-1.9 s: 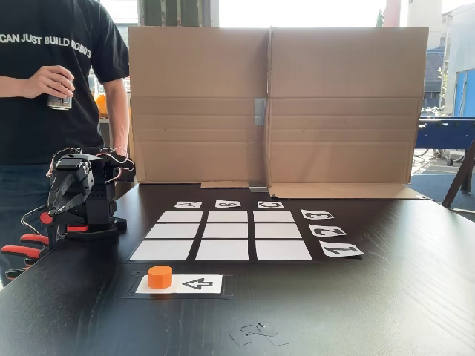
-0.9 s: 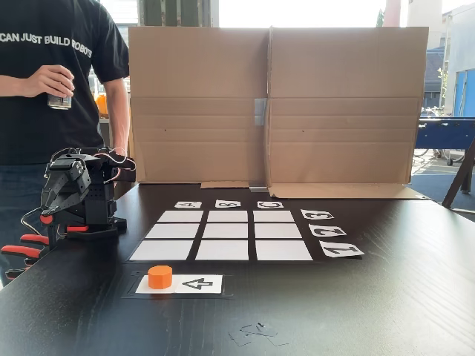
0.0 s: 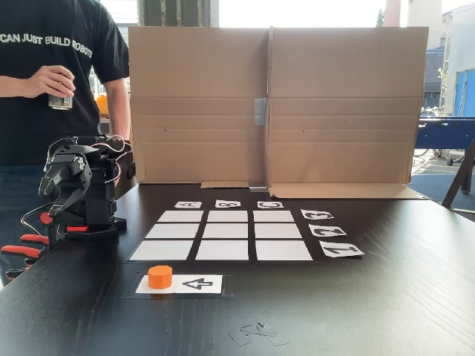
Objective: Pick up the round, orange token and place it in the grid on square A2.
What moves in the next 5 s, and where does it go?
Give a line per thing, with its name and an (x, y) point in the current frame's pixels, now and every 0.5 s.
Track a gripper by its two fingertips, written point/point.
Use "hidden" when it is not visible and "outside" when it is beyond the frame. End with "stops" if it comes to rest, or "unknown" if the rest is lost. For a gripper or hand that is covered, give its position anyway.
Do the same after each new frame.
gripper: (50, 217)/(43, 204) (75, 213)/(68, 203) (87, 202)/(81, 194) (104, 208)/(103, 205) (124, 226)/(129, 229) (137, 239)/(142, 248) (148, 254)/(154, 265) (158, 260)/(168, 273) (151, 266)/(157, 283) (148, 271)/(152, 291) (151, 275)/(155, 289)

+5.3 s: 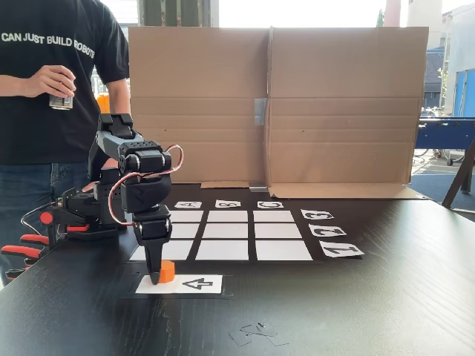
orange token: (163, 271) (165, 271) (165, 271) (166, 272) (160, 258) (152, 218) (168, 186) (184, 182) (186, 183) (178, 197) (171, 212)
gripper: (151, 276)/(153, 282) (151, 275)/(156, 290) (161, 271)/(175, 290) (163, 275)/(169, 281) (158, 270)/(164, 273) (141, 222)/(148, 219) (169, 196)/(179, 192) (185, 191)/(196, 187) (180, 193)/(190, 189) (167, 207)/(175, 204) (163, 221)/(170, 218)

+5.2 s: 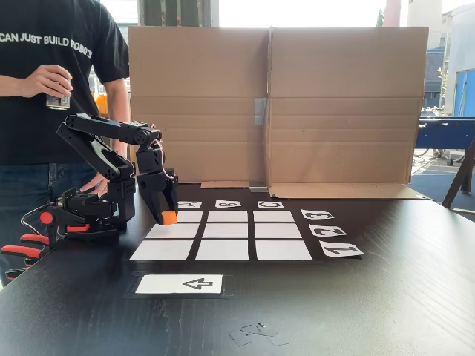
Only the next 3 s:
orange token: (168, 217) (168, 223) (168, 225) (170, 228) stops
gripper: (162, 225)/(170, 222) (162, 231)/(169, 227) (162, 232)/(170, 228) (163, 232)/(182, 223) (170, 227)/(191, 214) (183, 211)/(211, 195) (172, 163)/(202, 132)

